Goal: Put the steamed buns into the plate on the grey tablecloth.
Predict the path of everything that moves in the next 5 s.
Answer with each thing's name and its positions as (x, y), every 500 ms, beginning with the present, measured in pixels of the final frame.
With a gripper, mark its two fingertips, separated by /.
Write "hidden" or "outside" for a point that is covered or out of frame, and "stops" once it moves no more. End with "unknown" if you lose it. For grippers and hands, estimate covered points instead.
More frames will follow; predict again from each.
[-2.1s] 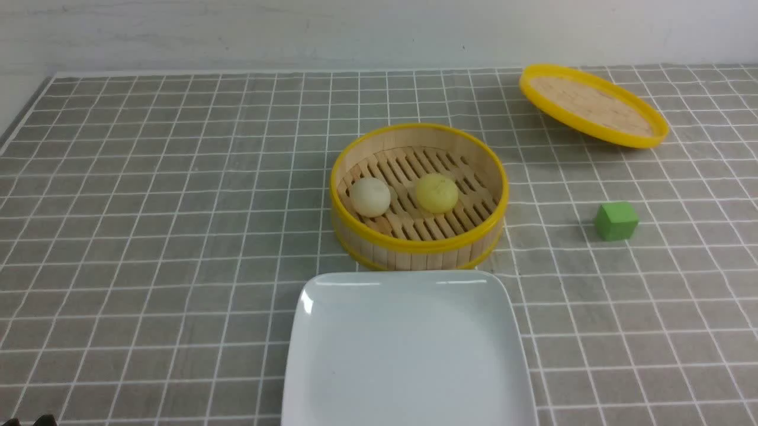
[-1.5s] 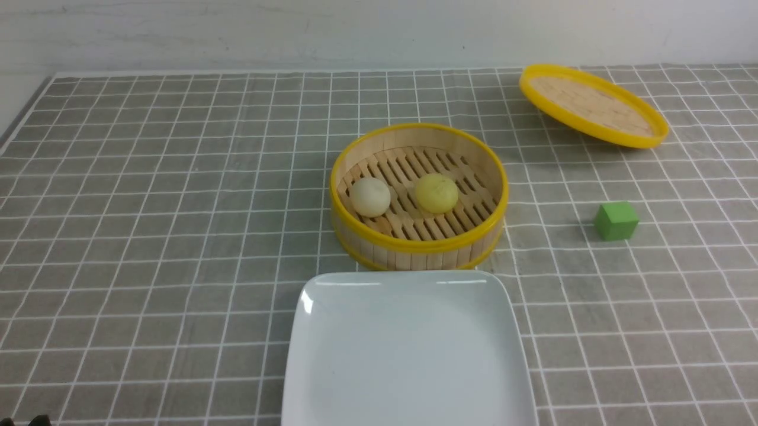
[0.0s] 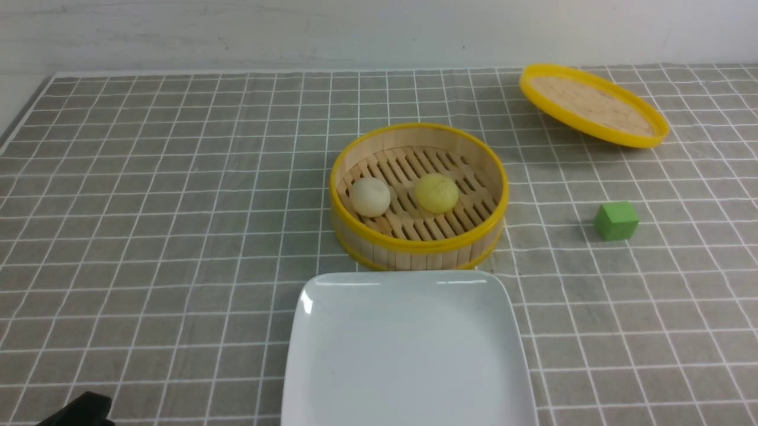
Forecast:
white steamed bun: (371, 196) (371, 196) (371, 196) (371, 196) (371, 196) (371, 178) (357, 224) (364, 336) (398, 374) stops
robot's left gripper: (98, 425)/(95, 404) (85, 367)/(85, 367) (161, 330)/(163, 330) (322, 206)/(350, 203) (361, 169)/(396, 168) (359, 195)/(378, 196) (348, 95)/(351, 95) (358, 350)/(365, 351) (363, 315)/(415, 318) (239, 202)/(242, 201) (236, 205)/(236, 205)
robot's right gripper: outside outside (694, 408)/(708, 409) (639, 344)/(658, 342) (624, 334)/(647, 330) (623, 334)/(647, 330) (623, 334)/(646, 331) (622, 333)/(645, 330) (623, 329)/(646, 325) (485, 218)/(510, 210) (427, 199)/(453, 189)

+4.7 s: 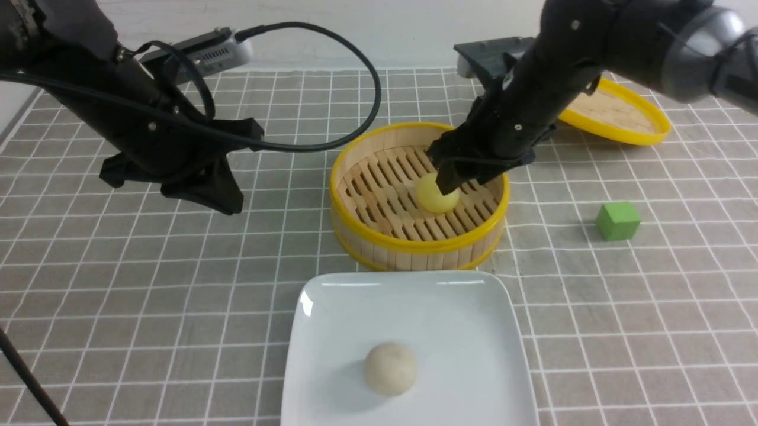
yellow steamed bun: (436, 193) (439, 193) (450, 276) (461, 359) (468, 410) stops
robot's left gripper: (235, 205)/(236, 205) (236, 205)/(236, 205) (235, 205)/(235, 205) (233, 206)/(235, 205) (233, 206)/(236, 205) (232, 206)/(235, 205) (231, 206)/(236, 205) (221, 208)/(227, 207) (219, 207)/(226, 206) (163, 141)/(163, 141) (65, 282)/(66, 282)
robot's right gripper: (441, 188)/(473, 177) (442, 189)/(444, 188) (482, 198)/(484, 197) (446, 382)/(477, 363) (584, 285)/(585, 284) outside outside outside outside outside outside

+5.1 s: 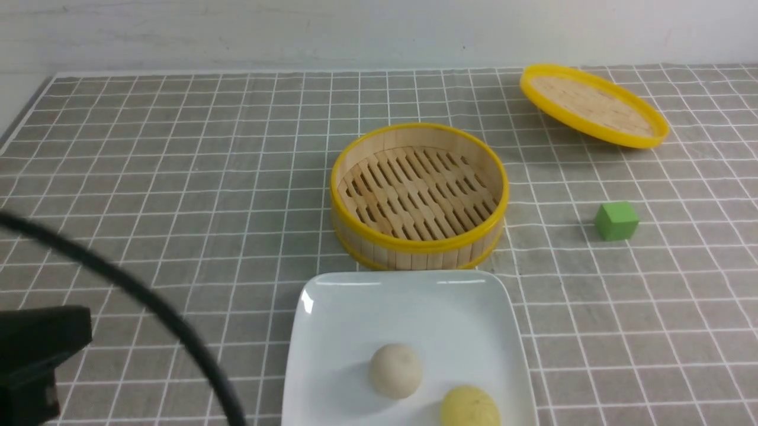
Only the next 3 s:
robot's left gripper: (75, 320)/(75, 320) (80, 341)/(82, 341) (51, 379)/(54, 379) outside stops

